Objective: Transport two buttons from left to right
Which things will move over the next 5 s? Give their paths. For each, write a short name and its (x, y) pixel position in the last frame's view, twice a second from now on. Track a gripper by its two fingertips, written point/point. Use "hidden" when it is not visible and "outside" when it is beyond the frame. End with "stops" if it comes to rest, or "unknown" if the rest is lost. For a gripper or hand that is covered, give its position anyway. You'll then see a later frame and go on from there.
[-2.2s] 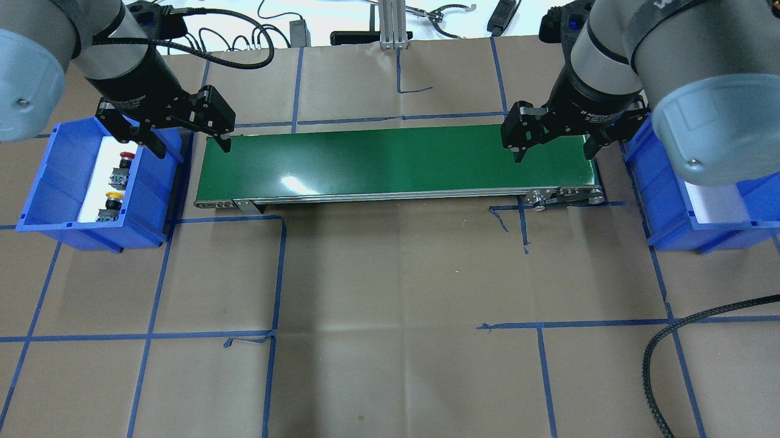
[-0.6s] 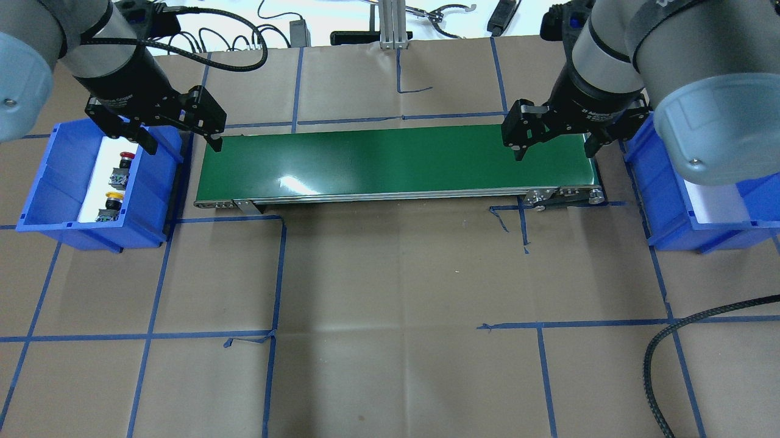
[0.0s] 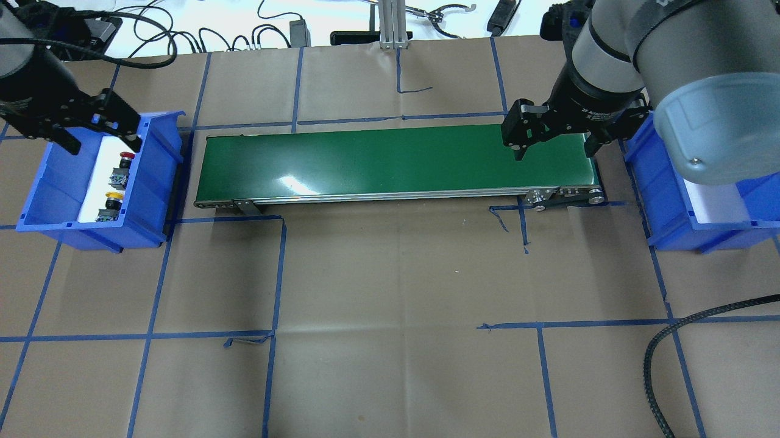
yellow push button: (110, 207) (110, 207) (110, 207) (110, 207) (110, 207) (107, 206) (97, 202) (68, 171) (106, 160) (145, 149) (182, 144)
robot's left gripper: (68, 153)/(124, 150) (14, 178)/(64, 173) (41, 183)/(86, 179) (74, 205)/(115, 202) (91, 217)/(130, 215) (103, 219)/(126, 218) (94, 206)/(112, 205) (56, 177)/(75, 176) (60, 150)/(81, 149) (132, 141)/(152, 140) (195, 157)/(215, 155)

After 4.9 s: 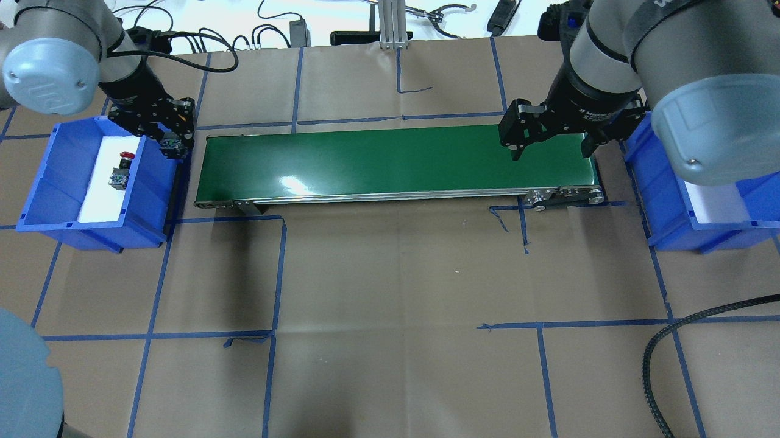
yellow push button: (174, 140) (206, 156) (237, 173) (255, 176) (265, 175) (272, 175) (284, 174) (297, 173) (309, 173) (321, 172) (332, 172)
robot's left gripper: (184, 151)/(204, 149) (221, 169)/(240, 167) (230, 181)/(254, 177) (211, 162)/(255, 154) (180, 121)/(231, 112) (140, 95)/(193, 89) (71, 101)/(122, 97) (43, 117)/(89, 115) (63, 131)/(105, 130) (89, 153)/(128, 152) (102, 168)/(141, 167)

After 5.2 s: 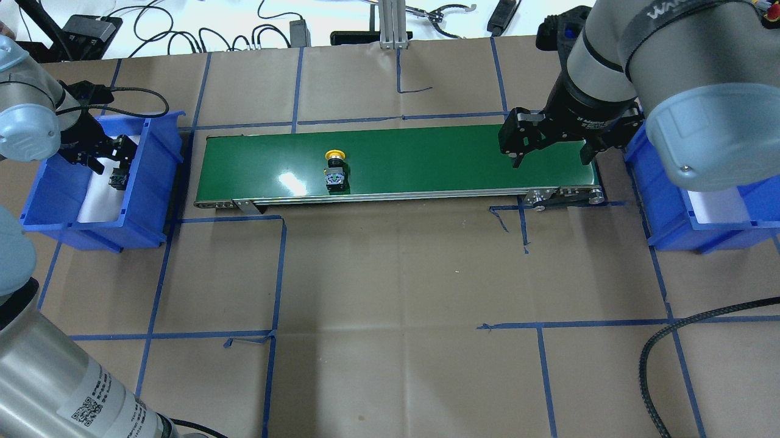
yellow push button: (335, 172) (347, 171) (359, 170) (370, 170) (381, 169) (393, 169) (404, 168) (415, 167) (429, 167) (443, 166) (455, 165)
red push button: (121, 172) (117, 168) (117, 161) (127, 144) (137, 127) (172, 125) (219, 143) (239, 156) (251, 163) (264, 164) (275, 163)
robot's left gripper: (103, 170)/(140, 169) (106, 171)/(133, 170) (101, 159)/(118, 159) (59, 131)/(78, 130) (76, 120)/(96, 118) (165, 123)/(185, 119) (217, 146)/(236, 142) (233, 161)/(251, 157) (211, 146)/(253, 138) (184, 136)/(236, 126) (166, 149)/(226, 140)
robot's right gripper: (517, 160)/(580, 158) (517, 159)/(581, 157) (517, 158)/(580, 156) (516, 159)/(579, 157) (517, 159)/(581, 157) (517, 160)/(581, 158) (517, 162)/(581, 160) (517, 161)/(580, 159) (517, 161)/(580, 159) (515, 155)/(577, 153) (501, 122)/(556, 120)

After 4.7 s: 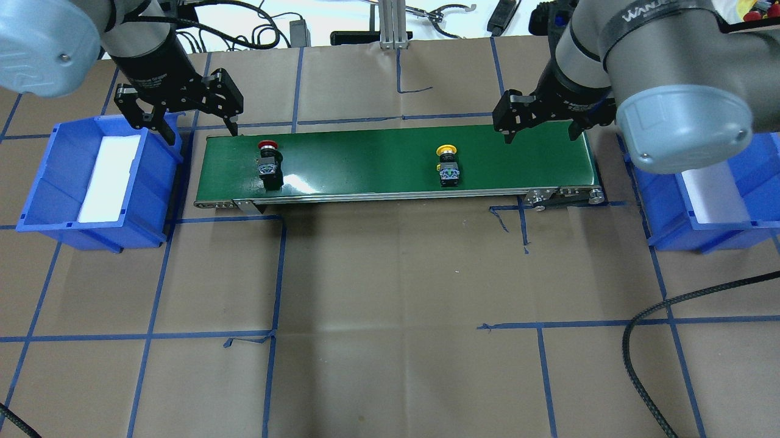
yellow push button: (448, 165) (460, 165) (474, 165) (487, 164) (499, 164) (523, 153) (563, 124) (608, 116) (658, 137) (709, 158) (723, 177)
red push button: (269, 164) (281, 163) (293, 162) (305, 162) (317, 161) (329, 160) (341, 160) (353, 159) (364, 158) (375, 157) (385, 156)
robot's left gripper: (176, 141)/(233, 131) (162, 152)/(223, 145) stops
robot's right gripper: (510, 138)/(570, 136) (492, 118)/(544, 117) (484, 135)/(531, 134) (484, 138)/(531, 138) (482, 159)/(526, 159) (489, 170)/(525, 171) (521, 146)/(543, 146) (621, 106)/(644, 103) (733, 125)/(755, 122) (736, 166)/(757, 163) (713, 191)/(733, 188)

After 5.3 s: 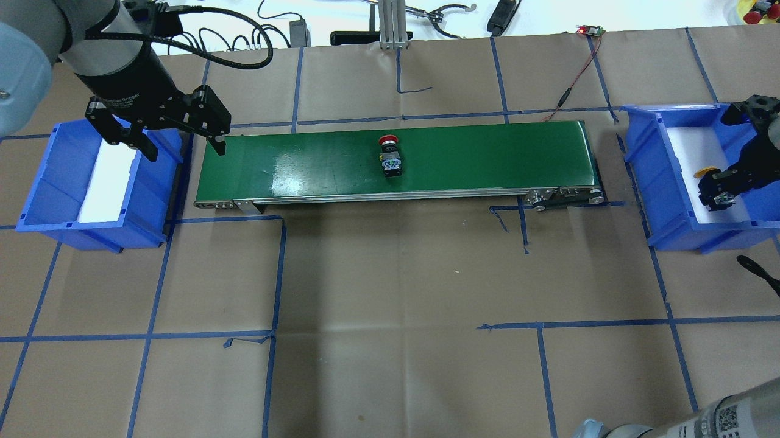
red push button: (390, 156) (403, 156) (411, 155) (425, 154) (434, 153) (446, 152) (459, 152) (471, 152) (483, 152) (492, 151) (531, 128)
robot's right gripper: (703, 201)/(723, 198) (697, 207)/(717, 204) (694, 199)/(739, 193) (712, 148)/(763, 142) (664, 88)/(721, 86) (518, 78)/(574, 76) (475, 105)/(527, 103) (469, 130)/(516, 128) (469, 157)/(513, 156) (474, 156)/(507, 155) (508, 136)/(529, 137)

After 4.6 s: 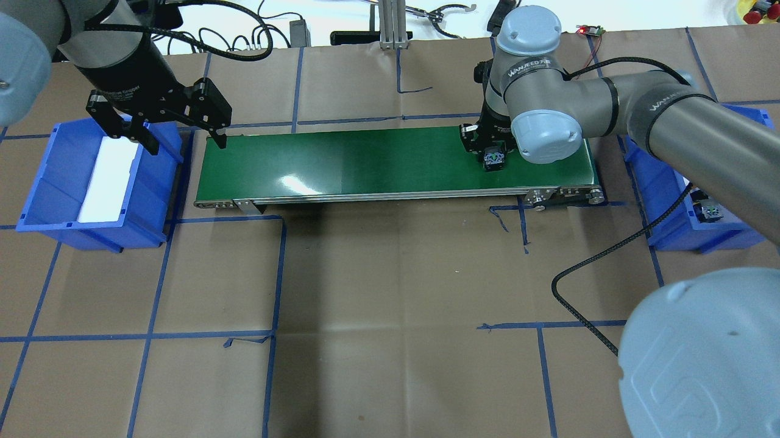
red push button: (494, 151) (539, 123) (666, 83) (686, 100) (698, 119) (689, 139) (686, 151) stops
robot's right gripper: (477, 155)/(506, 154) (521, 128)/(543, 128) (646, 85)/(672, 84) (706, 94)/(730, 91) (686, 122)/(706, 119) (674, 143)/(694, 140) (673, 157)/(693, 155) (673, 151)/(709, 148) (697, 110)/(746, 105) (676, 68)/(735, 67) (591, 89)/(655, 90)

